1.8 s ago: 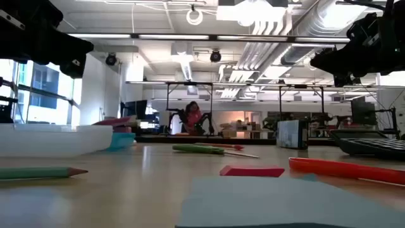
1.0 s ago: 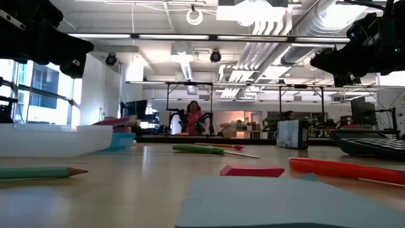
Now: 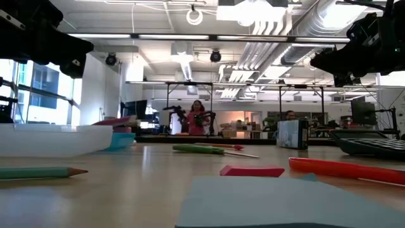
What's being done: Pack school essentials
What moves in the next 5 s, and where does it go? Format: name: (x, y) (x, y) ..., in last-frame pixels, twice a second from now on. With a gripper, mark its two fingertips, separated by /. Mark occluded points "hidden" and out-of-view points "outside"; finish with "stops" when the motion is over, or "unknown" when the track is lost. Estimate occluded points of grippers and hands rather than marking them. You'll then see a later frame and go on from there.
robot's left gripper: (92, 48)/(92, 48) (91, 47)/(91, 47) (100, 52)/(91, 43) (97, 12)/outside (107, 8)/outside (76, 17)/outside outside outside outside outside outside

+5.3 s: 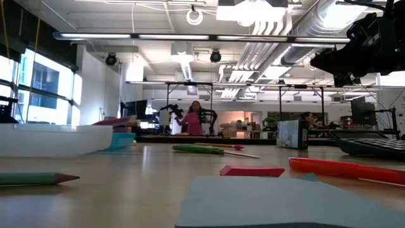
green pencil: (34, 179) (54, 113) (54, 63) (37, 101) (33, 112) (30, 118) hidden hidden hidden hidden hidden
robot's left gripper: outside outside outside outside outside outside outside (41, 83)/(31, 86) (134, 21)/(130, 11) (160, 15)/outside (155, 33)/(152, 22)

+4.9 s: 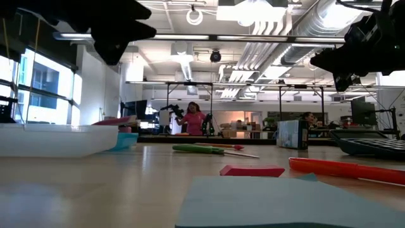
orange pencil with red eraser cap: (219, 146) (219, 146) (219, 146) (219, 146) (219, 146) (219, 146) (219, 146) (219, 146) (219, 146) (216, 146) (213, 138)
robot's left gripper: (159, 37)/(156, 25) (148, 28)/(145, 17) (147, 47)/(143, 38) (148, 45)/(145, 36) (148, 46)/(145, 38) (148, 47)/(145, 38) (148, 47)/(145, 38) (148, 47)/(145, 38) (148, 47)/(145, 39) (148, 47)/(145, 39) (146, 51)/(144, 43)
robot's right gripper: (311, 62)/(311, 62) (308, 54)/(308, 54) (311, 37)/(311, 42) (294, 39)/(295, 50) (274, 63)/(278, 70) (253, 93)/(259, 97) (235, 120)/(242, 121) (235, 142)/(242, 141) (237, 149)/(243, 148) (239, 152)/(241, 152) (243, 144)/(243, 144)

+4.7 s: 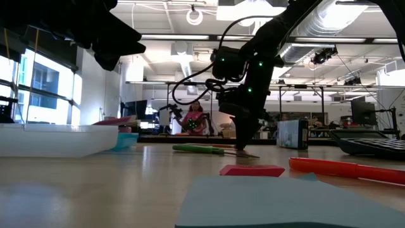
orange pencil with red eraser cap: (213, 146) (213, 131) (206, 103) (196, 68) (186, 32) hidden hidden hidden hidden hidden (165, 17)
robot's left gripper: (147, 51)/(144, 43) (144, 57)/(142, 49) (147, 62)/(146, 54) (144, 77)/(145, 68) (154, 56)/(154, 42) outside outside outside outside outside outside
robot's right gripper: (240, 152)/(241, 152) (242, 138)/(242, 138) (232, 110)/(232, 110) (220, 97)/(220, 97) (225, 55)/(225, 56) outside outside outside outside outside (199, 3)/(201, 16)

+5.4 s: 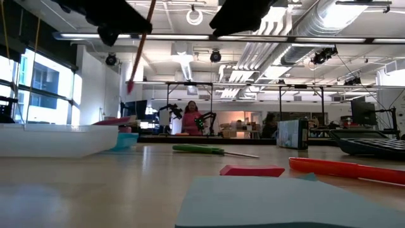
orange pencil with red eraser cap: (143, 38) (110, 60) (76, 83) (43, 105) hidden hidden hidden hidden hidden hidden hidden
robot's left gripper: (151, 32)/(151, 31) (99, 59)/(99, 59) (54, 99)/(54, 99) (48, 114)/(48, 114) (32, 114)/(30, 115) (33, 117)/(29, 119) (43, 108)/(38, 110) (71, 84)/(67, 84) (68, 66)/(61, 61) (54, 63)/(43, 55) (64, 47)/(55, 38)
robot's right gripper: (211, 27)/(214, 35) (214, 32)/(217, 39) (213, 34)/(217, 41) (213, 37)/(217, 44) (213, 38)/(218, 45) (215, 40)/(219, 46) (221, 46)/(225, 51) (248, 53)/(247, 63) (264, 34)/(258, 44) (262, 65)/(250, 76) (264, 97)/(247, 103)

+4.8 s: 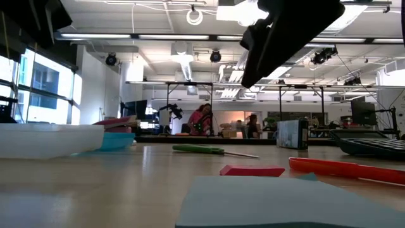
pink eraser: (252, 171) (252, 171) (252, 171) (252, 171) (251, 169) (246, 161) (241, 152) (231, 125) (225, 77) (228, 59) (228, 60)
white and blue plastic pencil case: (59, 141) (59, 141) (59, 141) (59, 141) (59, 141) (59, 141) (59, 141) (59, 141) (59, 141) (64, 140) (77, 141)
robot's left gripper: (58, 55)/(49, 47) (63, 44)/(56, 37) (69, 40)/(63, 34) (59, 42)/(52, 35) (50, 42)/(42, 34) (48, 44)/(39, 36) (24, 44)/(12, 37) (39, 92)/(32, 90) (75, 123)/(75, 123) (83, 147)/(86, 147) (114, 150)/(118, 149)
robot's right gripper: (260, 74)/(245, 85) (264, 133)/(245, 134) (264, 182)/(243, 173) (267, 194)/(255, 186) (268, 194)/(261, 189) (270, 191)/(263, 187) (251, 163)/(246, 160) (230, 124)/(226, 124) (230, 78)/(227, 78) (229, 57)/(228, 58) (230, 61)/(229, 62)

